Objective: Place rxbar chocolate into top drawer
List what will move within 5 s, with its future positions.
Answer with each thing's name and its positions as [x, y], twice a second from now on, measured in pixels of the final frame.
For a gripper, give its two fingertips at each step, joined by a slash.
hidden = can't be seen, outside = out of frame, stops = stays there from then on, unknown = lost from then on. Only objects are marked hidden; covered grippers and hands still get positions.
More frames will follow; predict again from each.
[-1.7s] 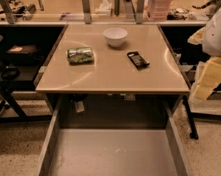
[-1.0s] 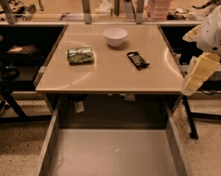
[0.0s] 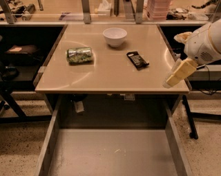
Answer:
robot gripper: [166, 86]/[175, 38] [161, 87]/[170, 41] [152, 84]/[166, 45] [142, 79]/[161, 48] [134, 75]/[155, 51] [128, 72]/[149, 52] [126, 72]/[147, 53] [126, 73]/[146, 54] [126, 71]/[145, 53] [127, 70]/[142, 56] [128, 68]/[137, 59]

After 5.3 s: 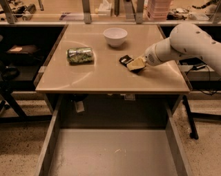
black rxbar chocolate bar: [132, 64] [132, 66] [132, 70] [136, 86] [142, 108] [137, 122] [132, 130] [127, 129] [125, 129] [125, 128] [127, 125]
robot gripper: [128, 67]/[133, 62] [129, 69]/[133, 63] [130, 73]/[135, 67] [134, 92]/[140, 80] [138, 114]/[146, 100] [134, 127]/[141, 114] [128, 134]/[134, 122] [124, 134]/[129, 122] [122, 134]/[128, 122] [122, 134]/[128, 122] [123, 131]/[129, 119]

